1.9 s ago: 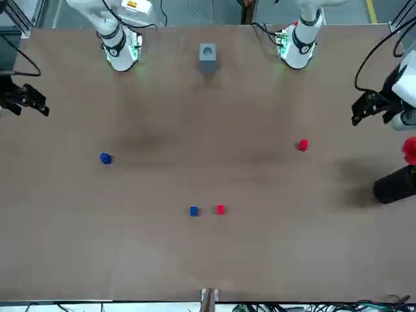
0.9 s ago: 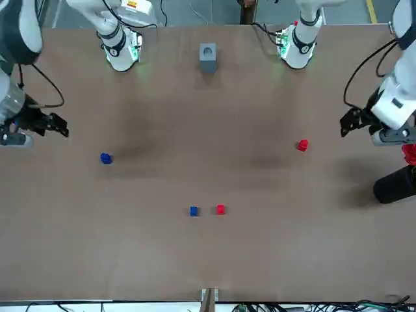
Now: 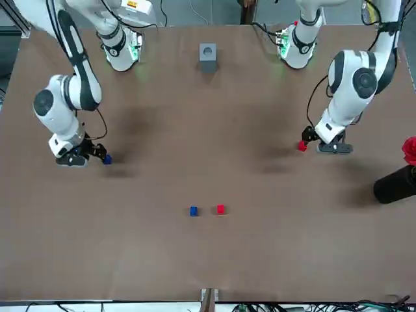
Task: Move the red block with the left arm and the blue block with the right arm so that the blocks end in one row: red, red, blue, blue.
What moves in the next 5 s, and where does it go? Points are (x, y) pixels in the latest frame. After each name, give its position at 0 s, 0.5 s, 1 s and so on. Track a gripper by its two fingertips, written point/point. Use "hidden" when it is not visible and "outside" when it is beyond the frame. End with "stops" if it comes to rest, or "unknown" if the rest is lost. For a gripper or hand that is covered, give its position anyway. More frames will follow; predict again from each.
blue block: (106, 159) hidden hidden hidden hidden (106, 159) (106, 162) (110, 168) (119, 177) (127, 184) (132, 188)
red block: (303, 145) (303, 145) (303, 145) (301, 148) (299, 153) (294, 163) (282, 178) (270, 191) (260, 199) (251, 206) (242, 210)
left gripper: (105, 161)/(88, 160) (108, 164)/(94, 162) (108, 163)/(98, 161) (108, 162)/(100, 160) (107, 162)/(101, 160) (107, 161)/(101, 160) (107, 164)/(101, 163) (110, 170)/(104, 168) (119, 179)/(114, 176) (127, 186)/(121, 183) (131, 190)/(126, 187)
right gripper: (304, 145)/(322, 144) (300, 147)/(313, 146) (300, 144)/(308, 146) (299, 145)/(306, 149) (297, 150)/(304, 154) (293, 160)/(300, 164) (281, 175)/(288, 179) (268, 187)/(275, 191) (258, 196)/(265, 199) (248, 204)/(255, 207) (239, 207)/(247, 211)

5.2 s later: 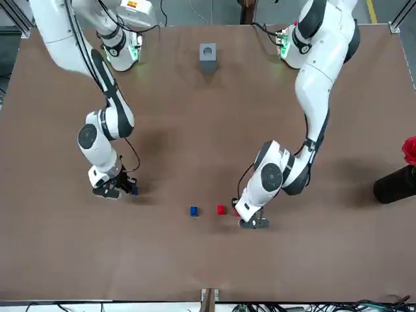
blue block: (134, 190) (146, 195) hidden hidden hidden hidden (171, 206) stops
left gripper: (133, 192)/(128, 189) (146, 198)/(140, 194) (154, 200)/(149, 197) (162, 203)/(157, 200) (168, 207)/(163, 203) (172, 208)/(165, 205) (174, 210)/(167, 206) (164, 207)/(149, 201) (121, 182)/(98, 175) (80, 147)/(53, 143) (51, 114)/(23, 115)
right gripper: (235, 209)/(244, 212) (235, 209)/(246, 213) (258, 198)/(275, 199) (281, 187)/(304, 186) (326, 142)/(355, 141) (340, 124)/(370, 125) (345, 113)/(376, 114) stops

